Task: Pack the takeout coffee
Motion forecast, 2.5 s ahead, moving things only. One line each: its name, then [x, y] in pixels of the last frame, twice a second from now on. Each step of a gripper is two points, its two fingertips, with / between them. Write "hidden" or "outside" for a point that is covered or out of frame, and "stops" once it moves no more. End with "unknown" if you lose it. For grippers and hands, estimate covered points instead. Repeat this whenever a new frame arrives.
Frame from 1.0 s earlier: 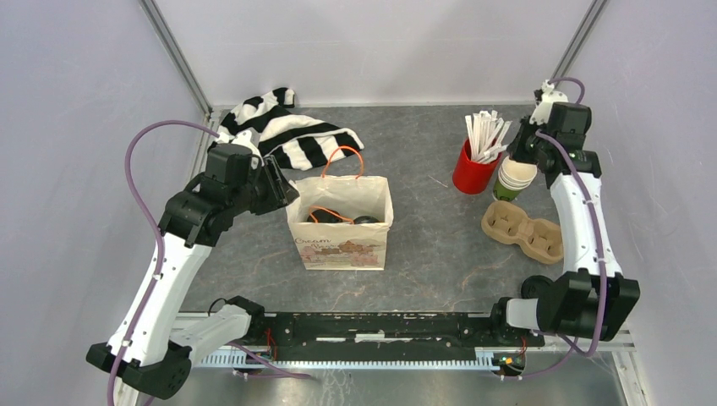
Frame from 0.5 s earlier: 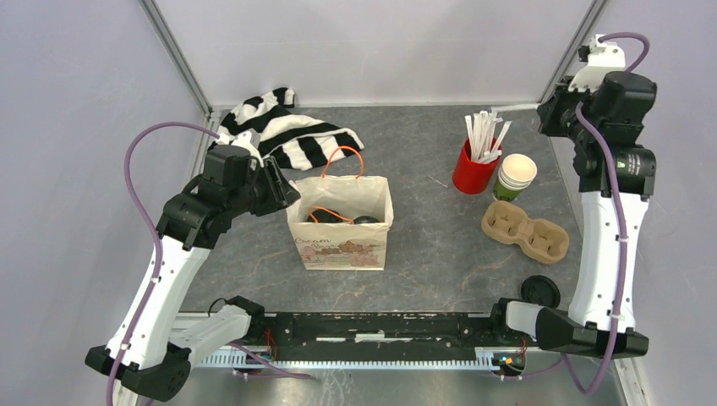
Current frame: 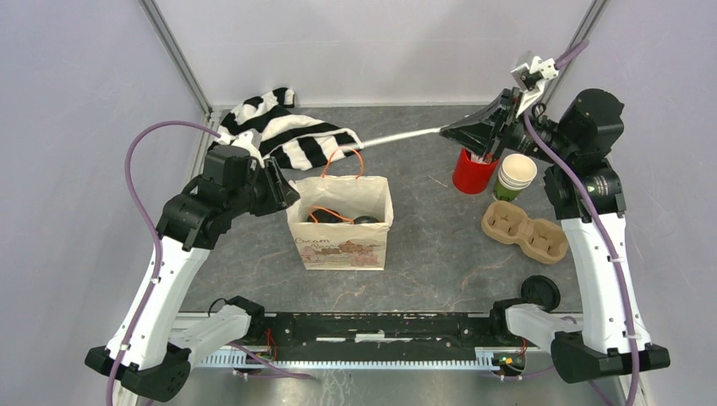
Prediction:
white wrapped straw: [391, 138] [362, 169] [359, 168] [343, 195] [354, 216] [354, 216]
robot's left gripper: [285, 199]/[298, 195] [285, 199]/[299, 195] [286, 199]/[299, 196] [284, 198]/[298, 194] [268, 167]/[290, 161] [235, 136]/[260, 130]
robot's right gripper: [442, 129]/[442, 129] [413, 143]/[413, 143] [394, 149]/[394, 149] [349, 182]/[353, 175] [402, 152]/[434, 125] [462, 129]/[508, 115]

